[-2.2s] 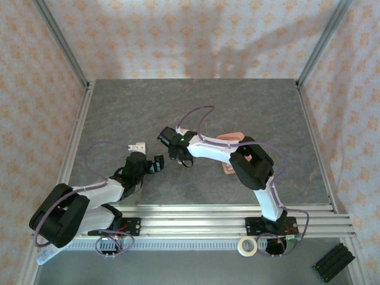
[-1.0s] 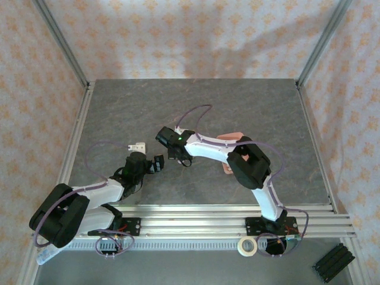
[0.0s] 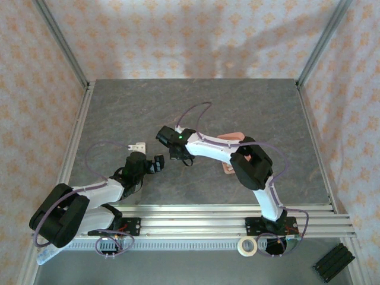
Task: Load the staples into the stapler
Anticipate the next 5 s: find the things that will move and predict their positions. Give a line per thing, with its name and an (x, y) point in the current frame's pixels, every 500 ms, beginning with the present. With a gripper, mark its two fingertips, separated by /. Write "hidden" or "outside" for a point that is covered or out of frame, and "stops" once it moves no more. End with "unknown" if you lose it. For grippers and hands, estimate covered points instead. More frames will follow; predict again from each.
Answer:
robot's left gripper: (140, 157)/(160, 156) (142, 156)/(161, 156) (142, 156)/(161, 156) (142, 156)/(161, 155) (143, 156)/(162, 156) (161, 148)/(177, 148) (173, 148)/(186, 148) (175, 152)/(188, 153) (176, 154)/(188, 154) (179, 156)/(190, 155) (164, 150)/(178, 150)
robot's right gripper: (182, 153)/(183, 153) (205, 163)/(206, 163) (211, 169)/(212, 169) (210, 170)/(211, 169) (205, 171)/(209, 170) (206, 161)/(212, 161) (214, 162)/(220, 162) (214, 162)/(220, 163) (213, 162)/(219, 163) (212, 163)/(218, 164) (212, 166)/(218, 167)

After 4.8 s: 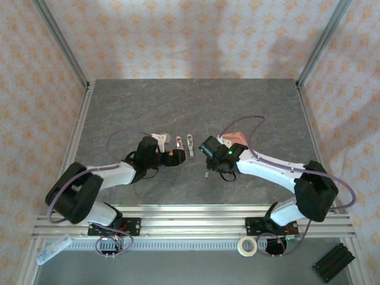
robot's left gripper: (173, 154)/(185, 154) (158, 154)/(173, 155) (158, 156)/(173, 156) (158, 155)/(173, 156) (155, 153)/(171, 153) (145, 156)/(162, 155) (140, 158)/(158, 155) (131, 162)/(150, 158) (131, 165)/(151, 162) stops
robot's right gripper: (212, 163)/(219, 164) (207, 169)/(213, 171) (205, 172)/(210, 172) (206, 172)/(209, 173) (207, 172)/(209, 172) (207, 161)/(209, 162) (193, 148)/(195, 148) (180, 146)/(182, 146) (179, 150)/(182, 150) (180, 151)/(182, 151) (181, 152)/(184, 152)

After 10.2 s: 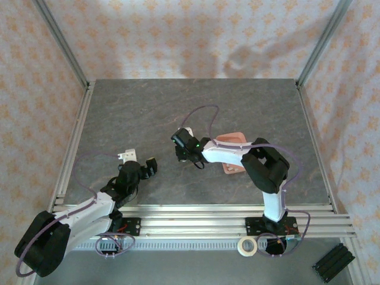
robot's left gripper: (132, 162)/(151, 159) (132, 162)/(152, 159) (132, 162)/(152, 159) (132, 162)/(152, 159) (132, 162)/(152, 159) (132, 162)/(152, 159) (132, 162)/(152, 159) (134, 161)/(154, 159) (139, 154)/(159, 155) stops

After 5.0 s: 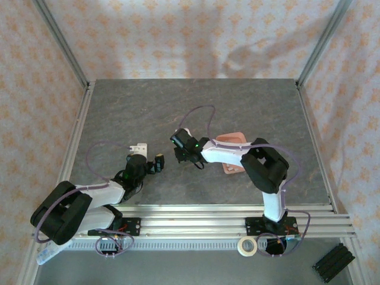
robot's left gripper: (140, 154)/(160, 155) (141, 154)/(160, 155) (142, 153)/(161, 155) (142, 153)/(161, 155) (144, 153)/(163, 155) (159, 151)/(174, 151) (160, 152)/(174, 150) (161, 153)/(174, 151) (171, 154)/(177, 152) (177, 152)/(181, 150) (179, 154)/(183, 152)
robot's right gripper: (182, 152)/(184, 152) (182, 153)/(184, 152) (182, 151)/(184, 151) (183, 151)/(185, 151) (184, 149)/(186, 148) (196, 144)/(199, 144) (193, 147)/(196, 147) (199, 154)/(202, 154) (204, 159)/(207, 159) stops

